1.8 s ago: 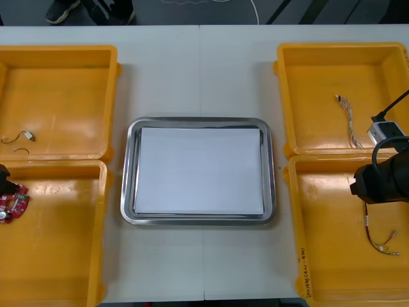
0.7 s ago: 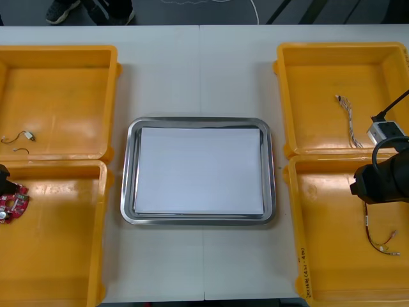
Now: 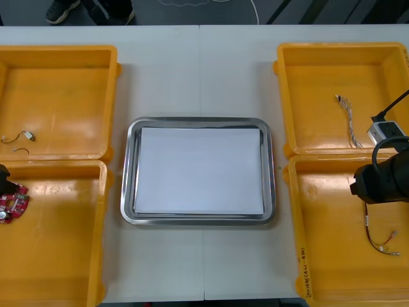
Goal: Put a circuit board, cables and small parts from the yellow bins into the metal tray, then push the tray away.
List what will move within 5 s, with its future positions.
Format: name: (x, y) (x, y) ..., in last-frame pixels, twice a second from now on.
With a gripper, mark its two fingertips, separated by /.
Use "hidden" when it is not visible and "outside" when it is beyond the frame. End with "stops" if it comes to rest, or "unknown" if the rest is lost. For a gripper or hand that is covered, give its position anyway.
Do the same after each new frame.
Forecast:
left gripper: (8, 173)/(17, 189) (8, 173)/(17, 189) (8, 173)/(17, 189) (8, 173)/(17, 189) (8, 173)/(17, 189) (9, 174)/(18, 190) (10, 175)/(18, 191) outside outside (1, 200)/(10, 215) (3, 201)/(11, 216)
right gripper: (355, 175)/(352, 190) (355, 175)/(352, 190) (355, 175)/(352, 190) (355, 175)/(352, 190) (355, 175)/(352, 190) (355, 176)/(352, 190) (357, 178)/(354, 193) (368, 189)/(365, 205) (368, 194)/(364, 209) (368, 198)/(362, 213) (366, 202)/(360, 217)

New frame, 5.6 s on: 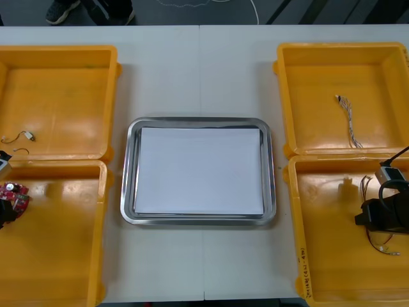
red circuit board: (10, 203) (11, 203) (15, 203) (16, 209) stops
red, black and yellow cable harness: (375, 220) (374, 220) (376, 220) (377, 222) (372, 208) (362, 202) (331, 183) (314, 182) (300, 187) (300, 188) (304, 187)
left gripper: (9, 202)/(15, 217) (13, 205)/(20, 218) (14, 206)/(17, 214) (10, 209)/(12, 217) (2, 214)/(4, 229) (2, 218)/(7, 235) (11, 217)/(17, 232) (15, 217)/(20, 231) (16, 217)/(20, 232) (18, 217)/(21, 228) (18, 217)/(19, 224)
right gripper: (363, 206)/(357, 221) (362, 207)/(357, 221) (364, 209)/(363, 221) (369, 215)/(369, 223) (367, 204)/(368, 211) (358, 198)/(358, 204) (328, 180)/(328, 186) (311, 179)/(311, 185) (295, 185)/(296, 191) stops

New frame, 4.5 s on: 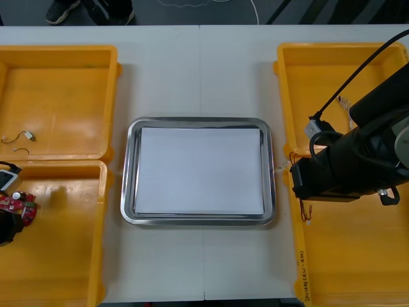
left gripper: (18, 217)/(21, 228) (18, 217)/(19, 224) (13, 219)/(14, 226) (2, 227)/(8, 242) (8, 228)/(15, 244) (18, 211)/(24, 224) (31, 191)/(37, 206) (31, 186)/(35, 199) (31, 183)/(35, 195) (34, 182)/(37, 194) (36, 182)/(39, 193)

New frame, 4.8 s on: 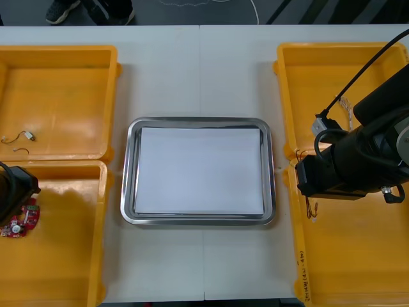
red circuit board: (20, 217) (20, 217) (20, 215) (20, 212) (21, 208) (13, 210) (6, 204) (37, 178) (77, 148) (115, 139) (149, 158)
left gripper: (35, 182)/(38, 193) (37, 182)/(40, 193) (38, 183)/(41, 193) (38, 186)/(40, 194) (38, 189)/(39, 195) (32, 191)/(32, 197) (25, 188)/(26, 194) (55, 167)/(56, 174) (95, 141)/(95, 149) (134, 135)/(134, 143) (169, 156)/(169, 163)

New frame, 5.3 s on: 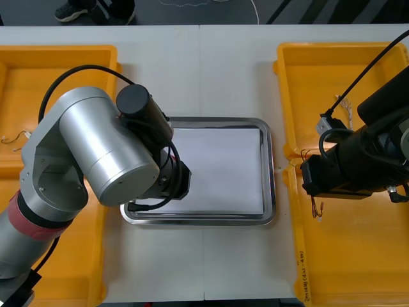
red circuit board: (164, 174) hidden hidden hidden hidden (161, 193) stops
red, black and yellow cable harness: (311, 185) (311, 186) (310, 187) (310, 187) (310, 187) (311, 187) (311, 187) (311, 187) (295, 178) (268, 166) (243, 179)
left gripper: (185, 173)/(184, 180) (182, 180)/(181, 187) (179, 187)/(178, 194) (178, 193)/(176, 200) (180, 191)/(177, 202) (181, 179)/(177, 199) (175, 151)/(173, 174) (135, 120)/(135, 143) (81, 98)/(86, 118) (56, 92)/(60, 115) (47, 94)/(51, 117)
right gripper: (304, 180)/(305, 187) (304, 181)/(305, 187) (304, 182)/(304, 188) (304, 182)/(304, 189) (304, 182)/(304, 189) (304, 182)/(305, 189) (304, 182)/(305, 189) (304, 182)/(305, 189) (293, 178)/(296, 184) (273, 175)/(277, 179) (248, 187)/(253, 190)

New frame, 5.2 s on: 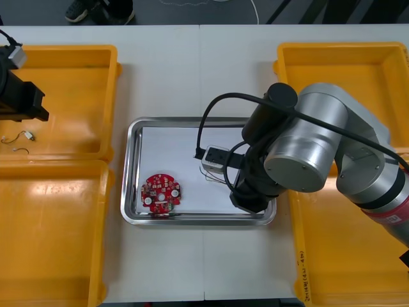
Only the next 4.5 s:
red, black and yellow cable harness: (233, 184) (221, 190) (216, 188) stops
small white part with short wire: (19, 137) (19, 137) (19, 137) (19, 137) (19, 137) (19, 137) (19, 137) (18, 136) (17, 128) (16, 112)
left gripper: (43, 95)/(47, 118) (36, 94)/(41, 117) (31, 96)/(35, 117) (28, 101)/(32, 122) (29, 110)/(32, 129) (33, 113)/(36, 132) (38, 116)/(42, 134) (38, 119)/(40, 132) (37, 117)/(37, 123) (36, 101)/(35, 108)
right gripper: (238, 192)/(243, 194) (223, 198)/(228, 199) (217, 197)/(222, 198) (217, 196)/(222, 198) (215, 196)/(223, 198) (210, 197)/(229, 200) (219, 181)/(240, 186) (236, 149)/(257, 155) (258, 119)/(273, 127) (291, 88)/(298, 105)

